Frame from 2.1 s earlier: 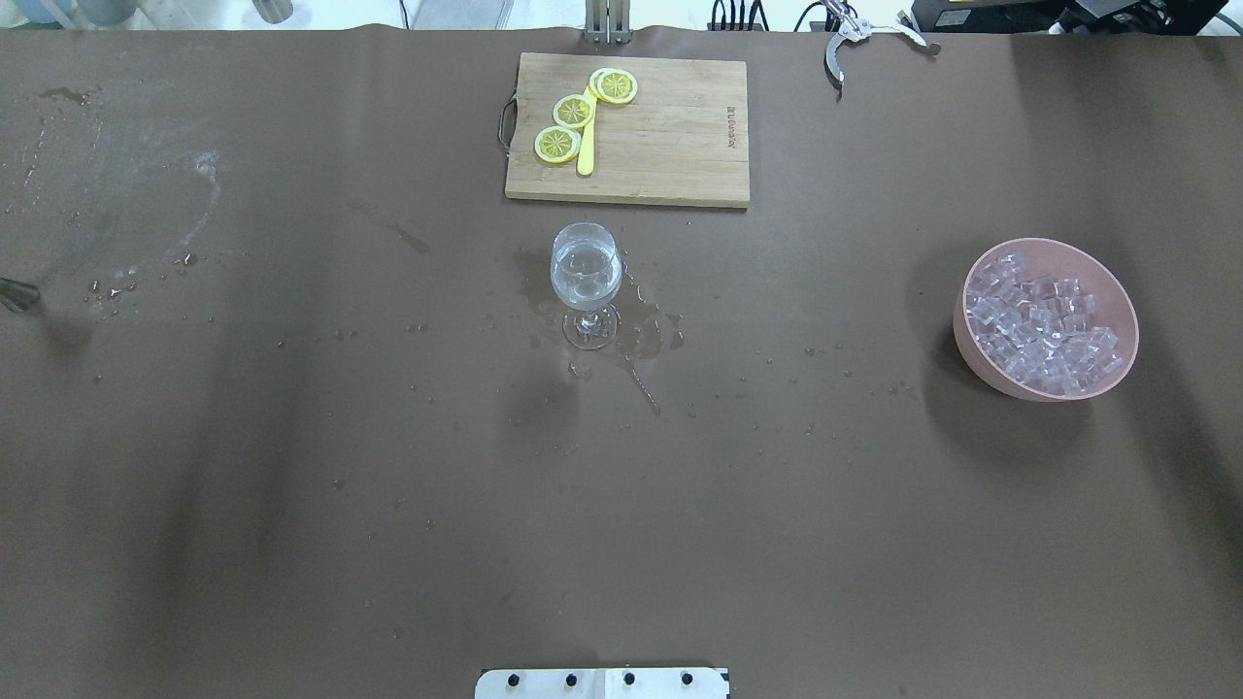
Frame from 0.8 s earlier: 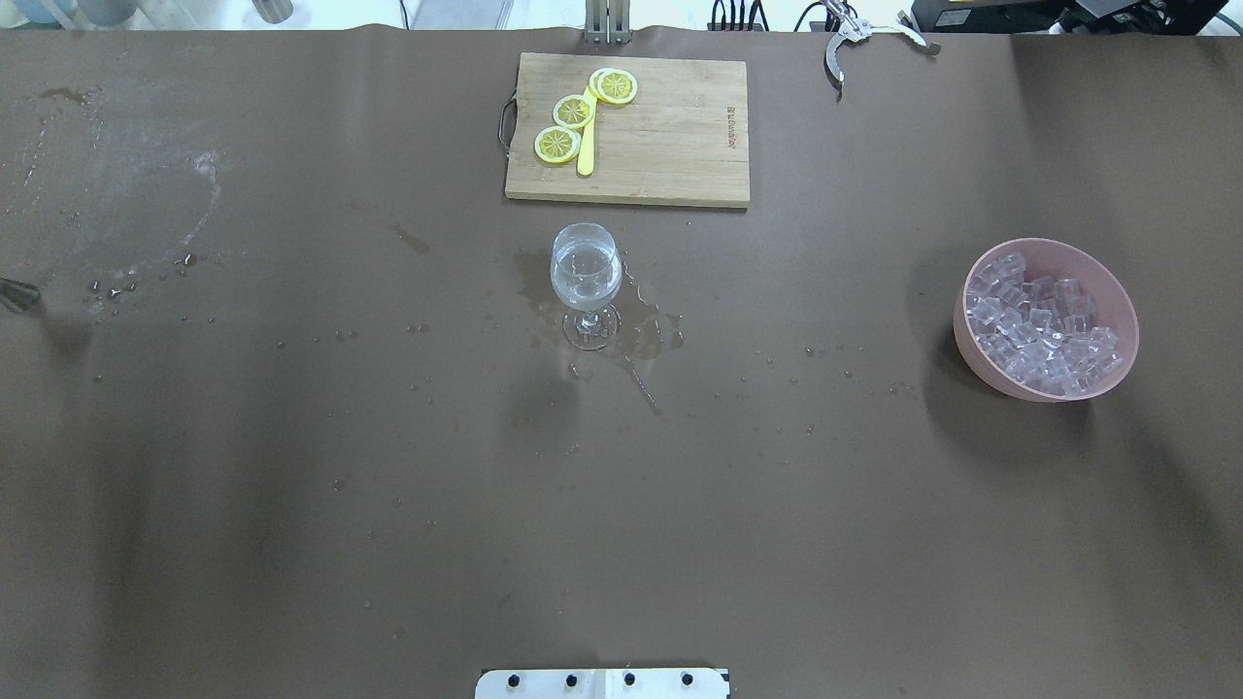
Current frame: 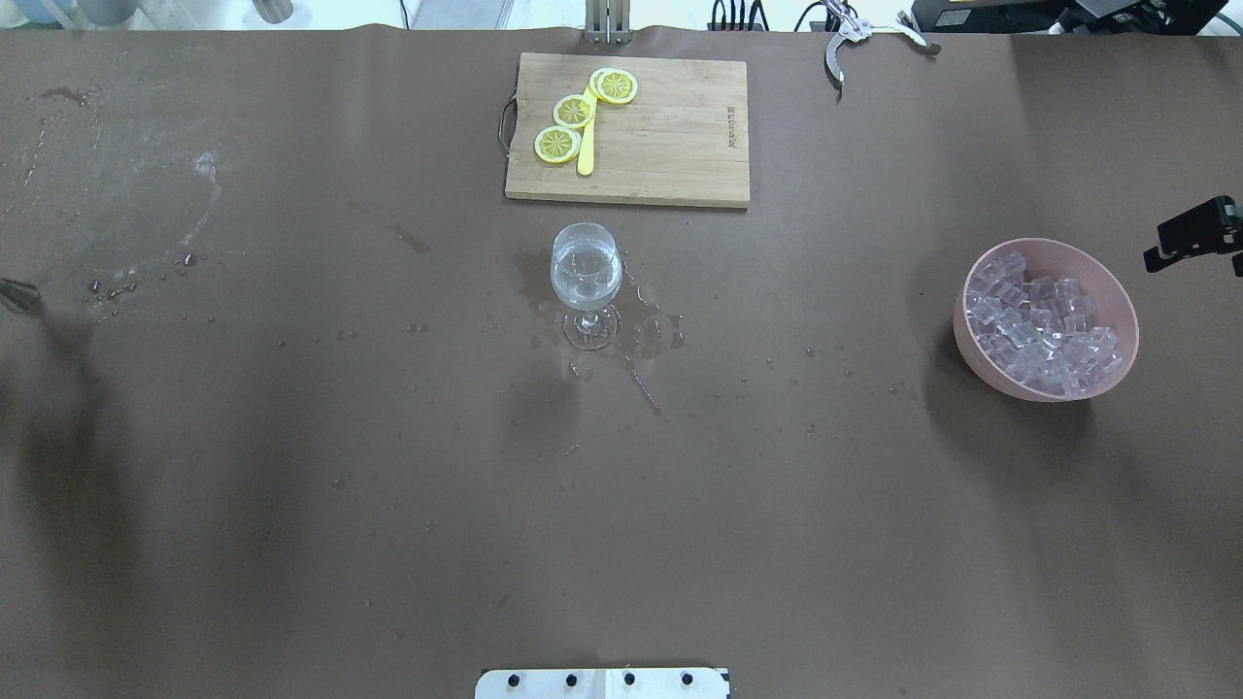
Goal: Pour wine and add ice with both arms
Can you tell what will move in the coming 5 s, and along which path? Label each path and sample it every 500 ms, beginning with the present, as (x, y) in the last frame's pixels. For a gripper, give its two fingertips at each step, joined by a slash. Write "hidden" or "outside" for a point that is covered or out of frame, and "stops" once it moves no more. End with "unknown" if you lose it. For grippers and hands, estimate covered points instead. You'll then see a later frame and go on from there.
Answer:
steel jigger: (12, 295) (12, 295) (12, 295) (12, 295) (12, 295) (12, 295) (12, 295) (4, 268) (19, 164) (40, 41) (212, 29)
robot's left gripper: outside outside outside/(5, 280) outside/(32, 271) outside/(23, 271) outside/(13, 271) outside/(9, 270) outside outside/(2, 179) (31, 71)/(57, 77) (211, 47)/(236, 56)
robot's right gripper: (1153, 265)/(1235, 268) (1105, 287)/(1186, 287) (1051, 290)/(1129, 290) (1009, 279)/(1084, 292) (1009, 288)/(1082, 309) (1008, 310)/(1077, 333) (1001, 320)/(1070, 344) (1004, 346)/(1075, 368) (997, 363)/(1065, 382) (1010, 364)/(1058, 378) (1019, 366)/(1056, 376)

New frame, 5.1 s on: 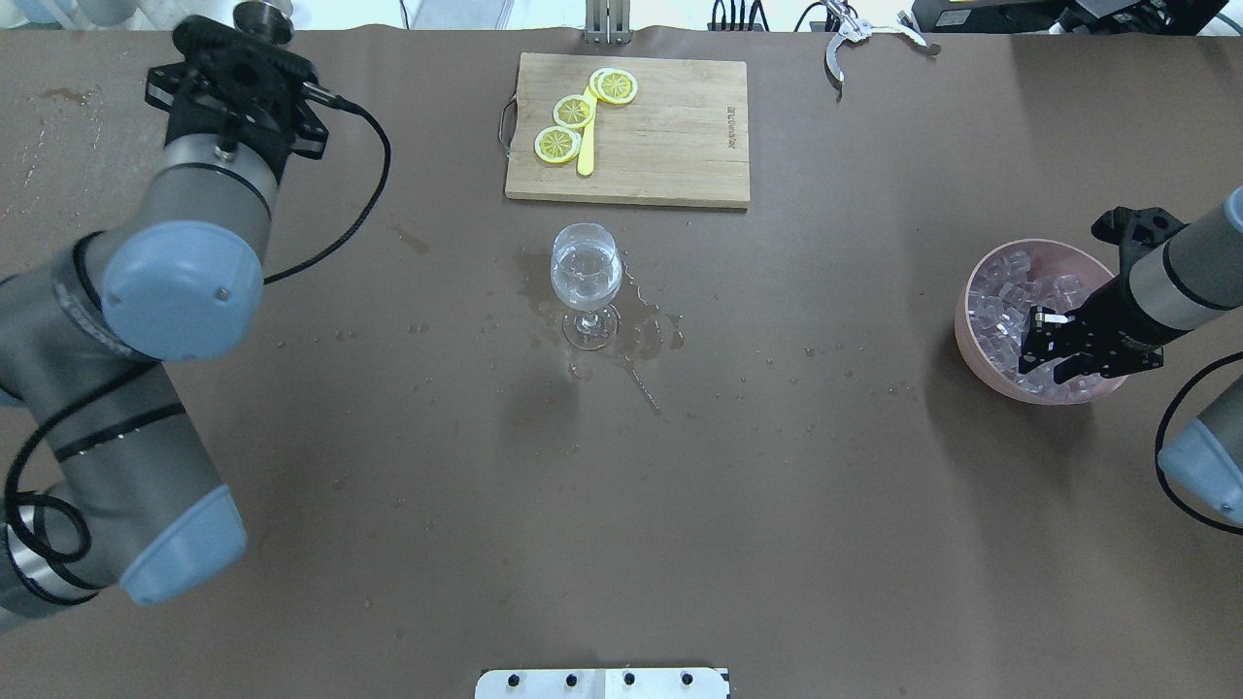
steel jigger: (262, 31) (385, 145) (442, 176) (491, 197) (516, 212) (508, 214) (506, 210) (504, 207) (404, 175) (281, 137) (179, 110)
clear ice cube: (1041, 377) (1046, 378) (1066, 344) (1088, 305) (1108, 272) (1123, 254) (1132, 245) (1140, 237) (1091, 224) (1026, 211) (953, 197)
clear ice cube: (1041, 369) (1046, 365) (1066, 329) (1088, 288) (1107, 254) (1119, 234) (1128, 226) (1136, 217) (1091, 206) (1032, 193) (963, 180)
robot's left gripper: (250, 68)/(273, 77) (365, 157)/(386, 167) (435, 177)/(454, 188) (488, 194)/(505, 204) (495, 205)/(510, 216) (488, 206)/(500, 218) (476, 204)/(487, 217) (483, 193)/(496, 206) (457, 180)/(476, 192) (298, 116)/(321, 126) (175, 115)/(196, 121)
robot's right gripper: (1020, 367)/(1054, 376) (1032, 367)/(1051, 372) (1033, 344)/(1051, 349) (1065, 290)/(1085, 295) (1094, 257)/(1115, 258) (1105, 236)/(1126, 237) (1112, 223)/(1133, 223) (1123, 220)/(1145, 220) (1116, 202)/(1139, 203) (1038, 194)/(1062, 198) (951, 178)/(974, 186)

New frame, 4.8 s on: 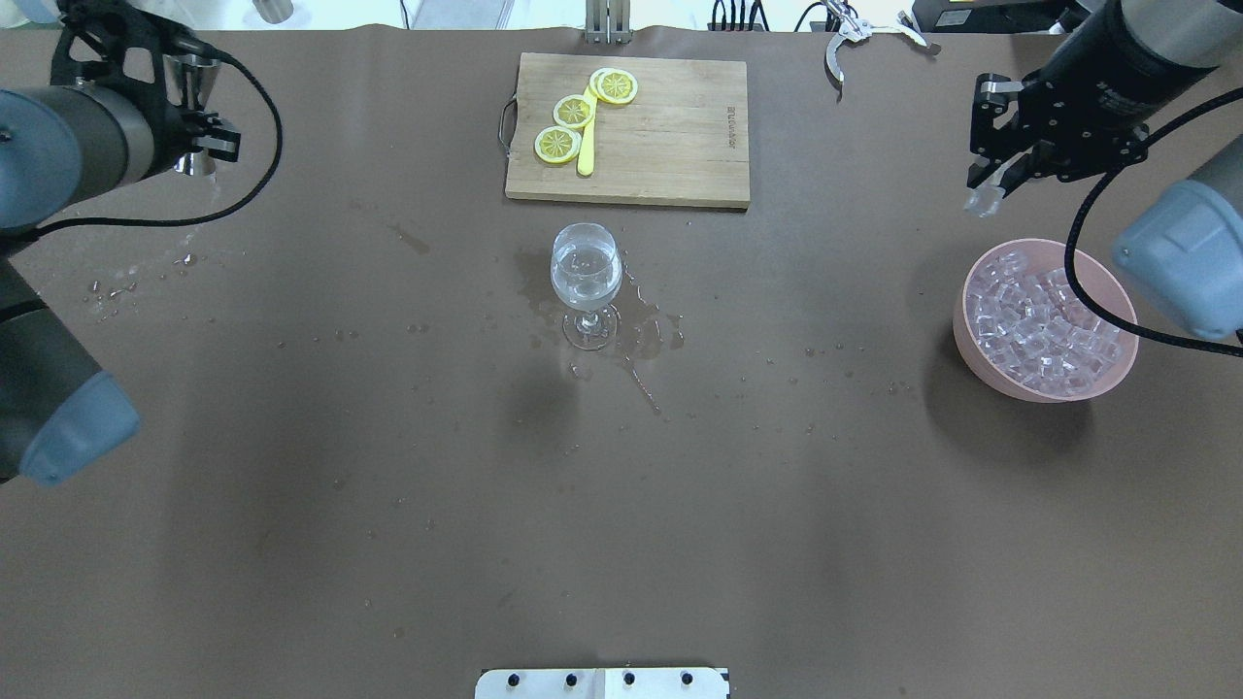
steel jigger: (194, 111) (147, 111) (108, 129) (65, 167) (21, 206) hidden hidden hidden (11, 293) (21, 297) (21, 297)
clear ice cube: (981, 202) (887, 186) (781, 171) (714, 172) (647, 174) (600, 184) (573, 217) (573, 240) (584, 252) (582, 257) (581, 262)
clear ice cube: (991, 184) (896, 170) (790, 155) (723, 157) (656, 159) (611, 167) (583, 202) (583, 225) (596, 236) (594, 241) (592, 247)
robot's left gripper: (196, 113)/(218, 120) (149, 116)/(169, 121) (112, 138)/(131, 143) (49, 170)/(66, 175) outside/(7, 188) outside outside/(10, 242) (13, 263)/(29, 266) (10, 273)/(28, 277) outside/(29, 297) outside
robot's right gripper: (974, 184)/(998, 191) (882, 165)/(904, 175) (777, 153)/(797, 165) (701, 158)/(721, 171) (641, 156)/(660, 169) (604, 165)/(623, 177) (576, 203)/(595, 215) (573, 226)/(592, 238) (589, 235)/(607, 247) (588, 240)/(606, 252) (585, 247)/(603, 259)

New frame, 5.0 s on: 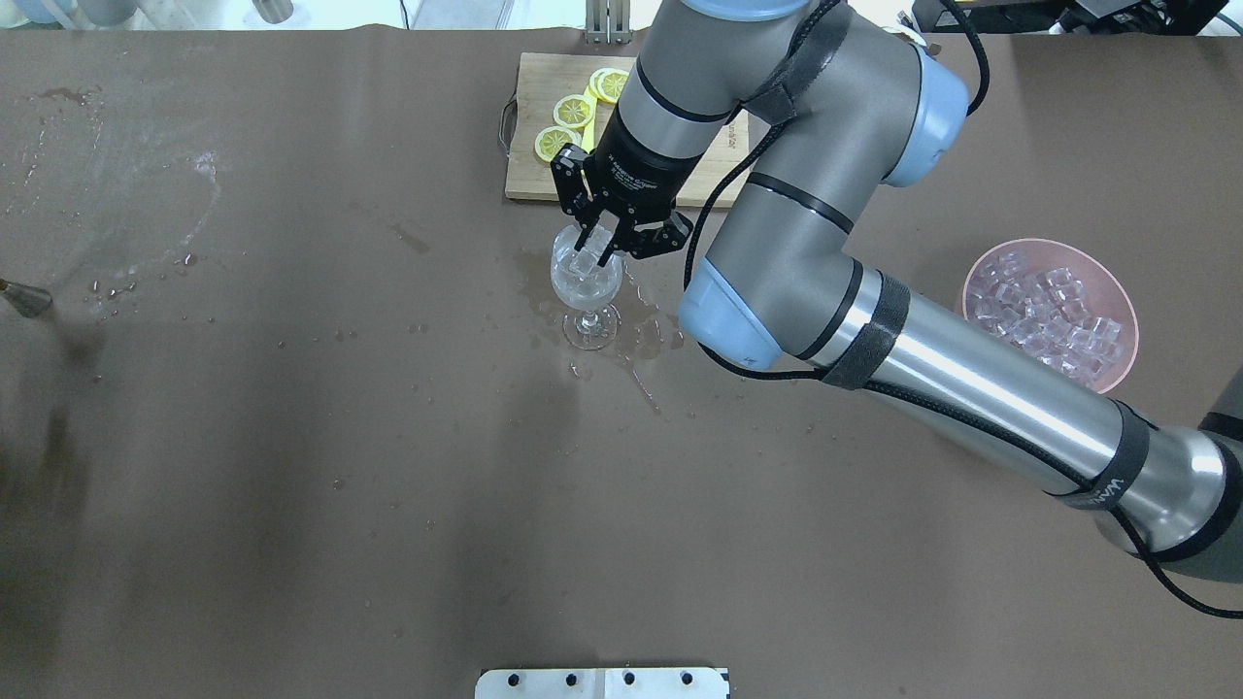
clear ice cube: (581, 262) (579, 266) (581, 266) (583, 268) (584, 283) (583, 316) (620, 424) (633, 464) stops
clear ice cube: (592, 247) (591, 250) (593, 251) (595, 253) (594, 257) (588, 264) stops
robot's right gripper: (585, 247)/(603, 259) (582, 251)/(600, 263) (583, 252)/(601, 263) (585, 253)/(603, 264) (588, 253)/(607, 265) (587, 253)/(608, 266) (581, 248)/(614, 268) (594, 212)/(641, 241) (713, 142)/(789, 178) (901, 94)/(980, 114) (1067, 103)/(1145, 114)

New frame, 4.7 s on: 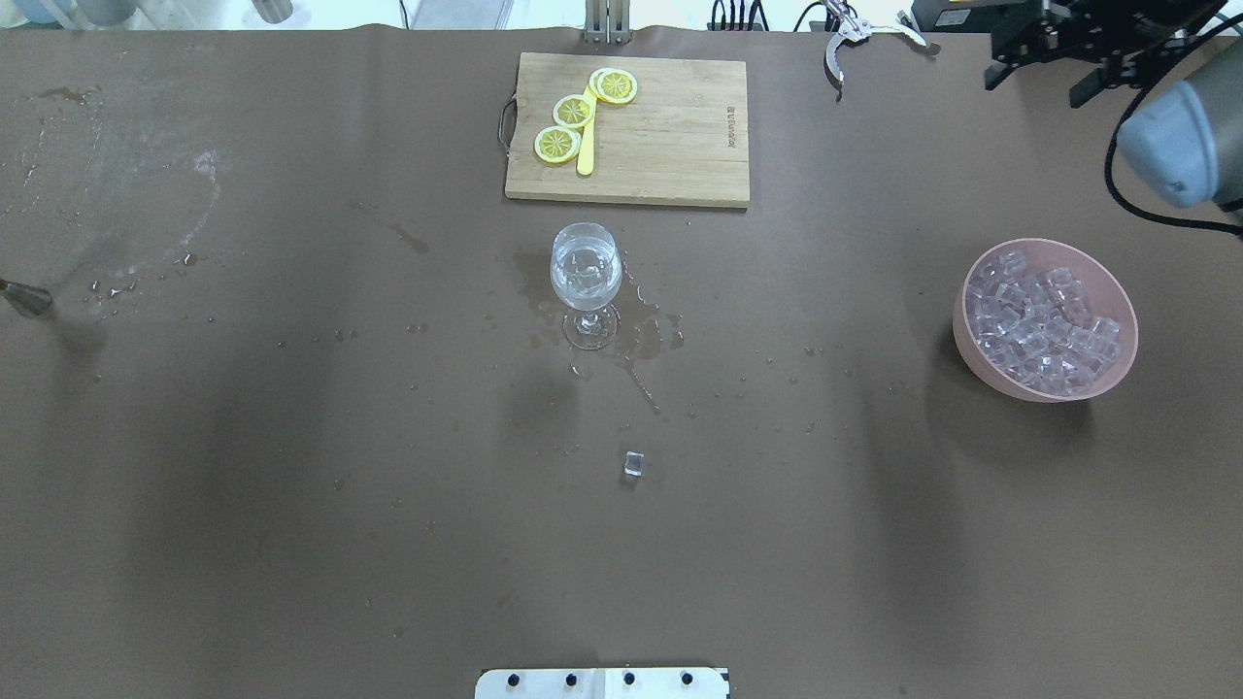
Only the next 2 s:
robot's right gripper: (982, 88)/(1061, 103) (1124, 124)/(1203, 133) (1233, 181)/outside outside outside

